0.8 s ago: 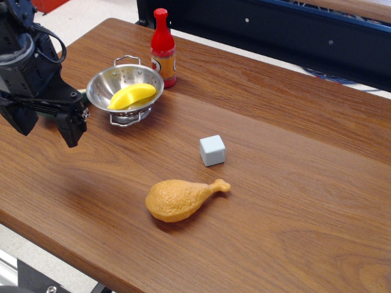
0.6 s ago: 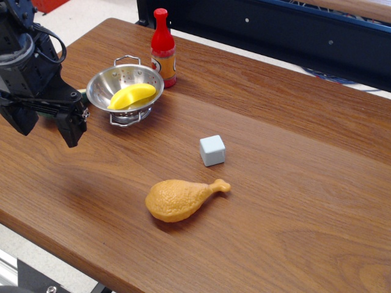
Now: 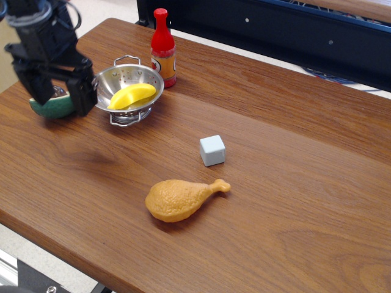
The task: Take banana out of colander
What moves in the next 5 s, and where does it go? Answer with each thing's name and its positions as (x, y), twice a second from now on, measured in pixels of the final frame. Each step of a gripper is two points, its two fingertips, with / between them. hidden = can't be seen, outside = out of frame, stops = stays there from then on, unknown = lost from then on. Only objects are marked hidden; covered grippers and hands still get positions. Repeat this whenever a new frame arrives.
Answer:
yellow toy banana: (131, 96) (131, 96) (131, 96) (131, 96) (133, 90) (137, 77) (141, 63) (151, 58) (187, 87) (205, 102) (206, 103)
black robot gripper: (42, 104)/(84, 116) (81, 89)/(119, 100) (105, 84)/(140, 94) (105, 96)/(142, 104) (107, 99)/(145, 103) (115, 87)/(149, 89) (124, 75)/(153, 75) (137, 71)/(163, 70) (173, 101)/(197, 100) (191, 116)/(215, 114) (191, 115)/(219, 116)

